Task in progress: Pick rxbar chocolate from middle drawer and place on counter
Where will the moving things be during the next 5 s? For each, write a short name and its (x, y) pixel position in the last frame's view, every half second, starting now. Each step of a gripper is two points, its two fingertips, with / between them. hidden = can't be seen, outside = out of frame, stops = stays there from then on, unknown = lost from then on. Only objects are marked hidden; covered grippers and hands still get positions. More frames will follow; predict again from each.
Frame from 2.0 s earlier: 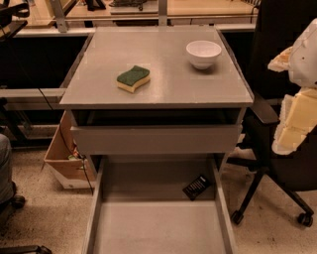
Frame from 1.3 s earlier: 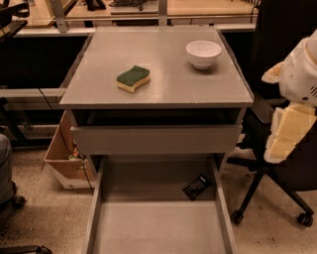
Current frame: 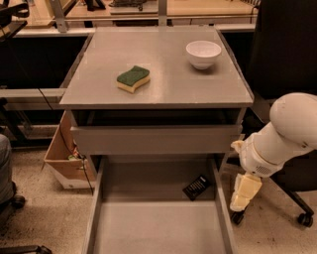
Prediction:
robot gripper with yellow fingers: (235, 209)/(231, 145) (233, 213)/(230, 150) (227, 214)/(225, 157) (219, 215)/(219, 163) (212, 216)/(213, 169) (203, 213)/(205, 170) (196, 211)/(199, 172) (196, 210)/(201, 173) (196, 209)/(201, 173) (194, 208)/(199, 175) (191, 204)/(195, 180)

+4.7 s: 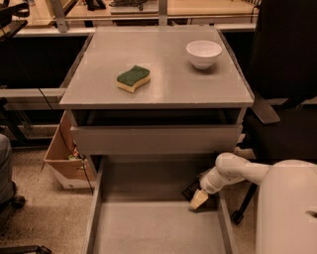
black rxbar chocolate bar: (195, 190) (193, 192) (192, 196) (194, 188) (197, 176) stops
robot gripper with yellow fingers: (192, 207)/(198, 176) (190, 203)/(194, 182) (189, 204)/(192, 187) (189, 203)/(190, 193) (192, 200)/(192, 196) (193, 200)/(193, 196) (194, 208)/(195, 185) (196, 217)/(198, 172) (197, 215)/(199, 169) (196, 208)/(199, 166) (195, 200)/(202, 160)

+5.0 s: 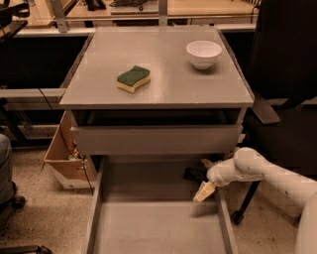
robot gripper with yellow fingers: (195, 200)/(202, 160) (195, 198)/(202, 160) (195, 196)/(202, 159) (195, 197)/(202, 160) (193, 202)/(204, 165) (190, 208)/(205, 171) (186, 207)/(203, 170) (183, 202)/(202, 167) (182, 198)/(201, 164) (182, 194)/(200, 165) (184, 190)/(196, 171)

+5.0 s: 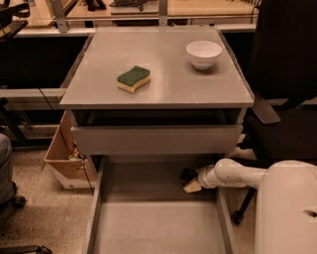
black rxbar chocolate bar: (194, 179) (193, 180) (191, 187) (189, 195) (192, 195) (198, 190) (199, 188) (198, 187) (200, 169) (202, 145) (201, 123)
robot gripper with yellow fingers: (184, 190)/(196, 171) (188, 186)/(194, 174) (188, 191)/(193, 180) (187, 199)/(191, 186) (189, 199)/(193, 186) (194, 195)/(198, 180) (195, 193)/(199, 177) (195, 193)/(199, 176) (196, 176)/(201, 158) (196, 153)/(201, 133) (195, 131)/(200, 111)

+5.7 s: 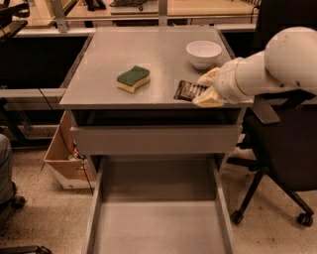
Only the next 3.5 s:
black rxbar chocolate bar: (198, 94) (197, 87) (196, 86) stops
robot gripper with yellow fingers: (193, 101)/(198, 82) (194, 94)/(197, 76) (193, 92)/(196, 76) (193, 93)/(197, 74) (191, 94)/(198, 67) (192, 98)/(203, 55) (203, 105)/(213, 52) (213, 110)/(222, 53)

